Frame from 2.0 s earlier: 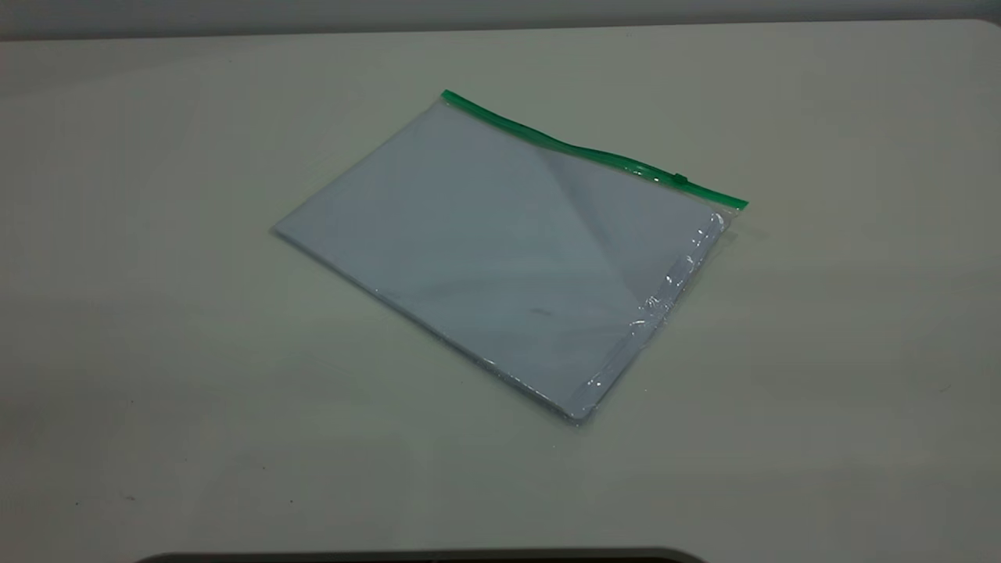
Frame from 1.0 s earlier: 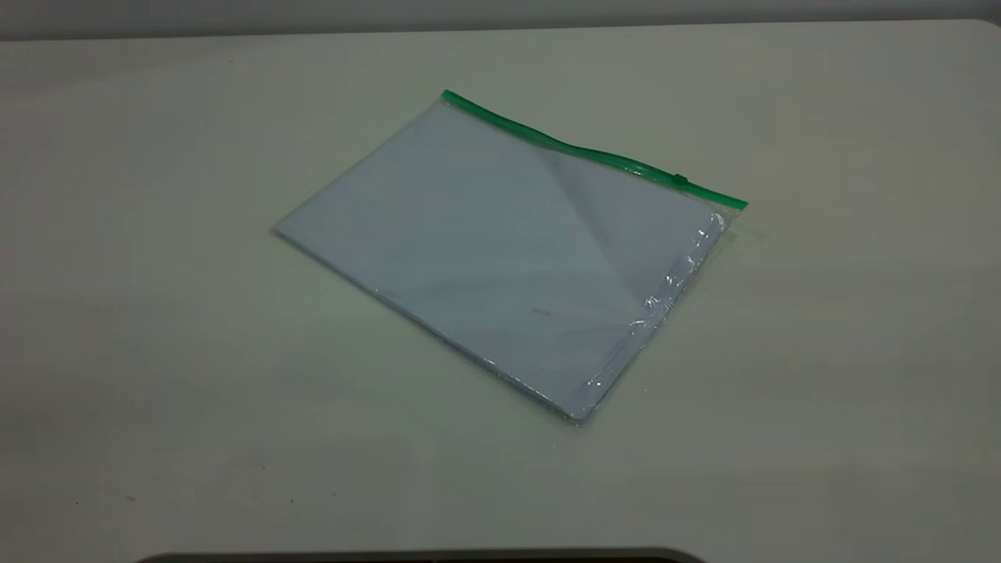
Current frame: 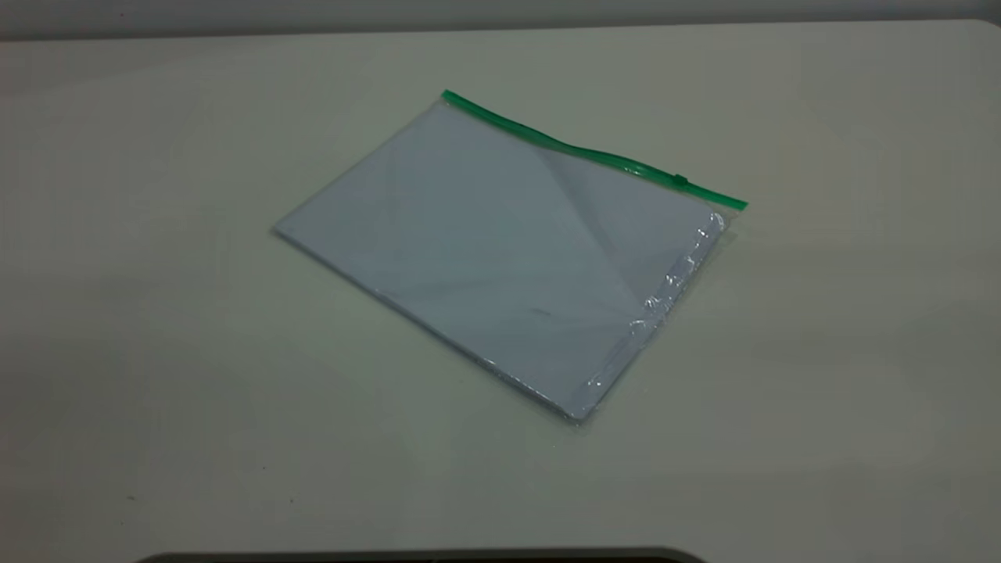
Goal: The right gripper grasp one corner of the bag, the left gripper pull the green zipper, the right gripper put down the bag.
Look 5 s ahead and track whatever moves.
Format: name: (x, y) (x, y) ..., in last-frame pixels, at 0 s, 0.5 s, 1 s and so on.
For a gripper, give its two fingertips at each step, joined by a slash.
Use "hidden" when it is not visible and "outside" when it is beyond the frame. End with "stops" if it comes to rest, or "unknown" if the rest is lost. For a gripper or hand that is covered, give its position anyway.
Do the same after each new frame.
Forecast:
clear plastic bag with green zipper: (510, 250) (510, 250) (510, 250) (510, 250) (510, 250) (504, 249) (501, 246) (498, 243) (479, 246) (455, 253) (440, 265)
robot's left gripper: outside outside outside outside outside outside outside outside outside outside/(278, 3) (422, 49)/(443, 73)
robot's right gripper: outside outside (858, 114)/(921, 138) (735, 215)/(782, 231) (694, 228)/(731, 241) (664, 220)/(695, 235) (665, 211)/(691, 221) (645, 212)/(664, 219) (630, 206)/(632, 207) (578, 188)/(580, 188) (572, 180)/(573, 179)

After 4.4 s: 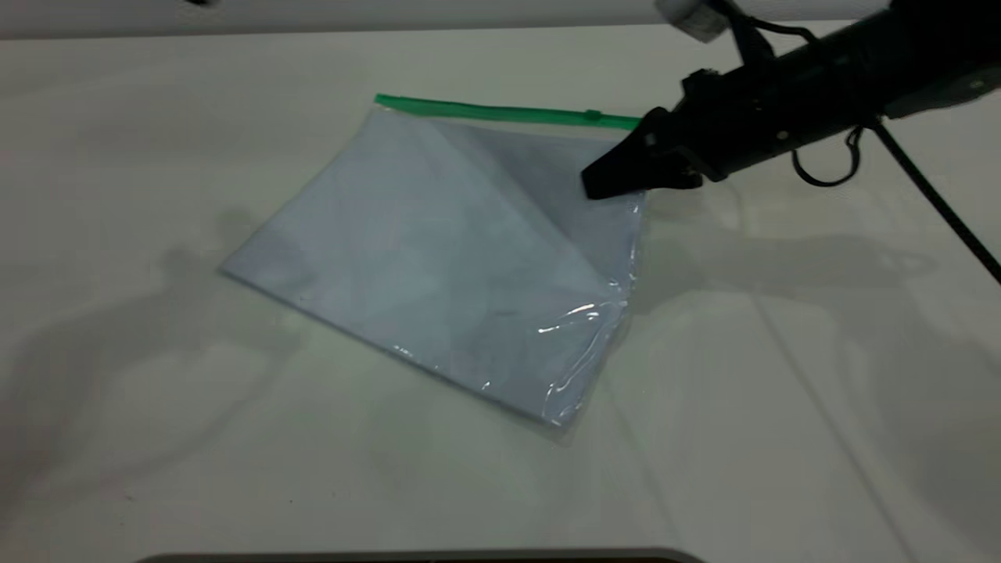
clear plastic bag with green zipper: (460, 250) (444, 262) (428, 273) (419, 280) (419, 281) (419, 281) (419, 281) (420, 281) (421, 280) (434, 273) (453, 258)
robot's left gripper: outside (379, 32)/(404, 52) (494, 74)/(512, 101) (529, 84)/(547, 111) (540, 95)/(557, 120) (546, 108)/(561, 130) (551, 109)/(561, 123) (553, 107)/(561, 118) (552, 110)/(554, 114) (553, 110)/(556, 114) (540, 101)/(542, 105)
robot's right gripper: (592, 185)/(594, 185) (573, 188)/(574, 188) (560, 173)/(562, 173) (550, 182)/(551, 182) (550, 181)/(551, 181) (550, 181)/(551, 180) (550, 180)/(552, 180) (551, 180)/(553, 180) (552, 179)/(553, 178) (564, 171)/(565, 171) (575, 156)/(577, 156)

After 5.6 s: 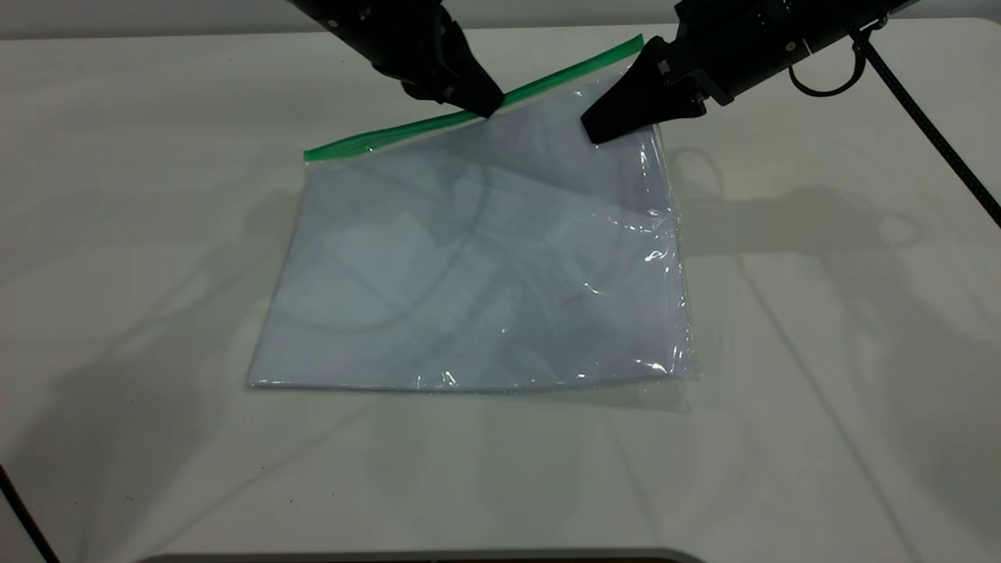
clear plastic bag with green zipper: (482, 241) (503, 240) (522, 232) (527, 226) (535, 251) (538, 261) stops
robot's left gripper: (484, 99)/(486, 103) (434, 126)/(436, 129) (367, 129)/(369, 133) (326, 131)/(329, 135) (318, 129)/(332, 143) outside outside outside outside outside outside
robot's right gripper: (596, 126)/(597, 126) (617, 117)/(619, 117) (637, 111)/(639, 111) (643, 108)/(645, 108) (651, 110)/(659, 109) (685, 65)/(721, 45) outside outside outside outside outside

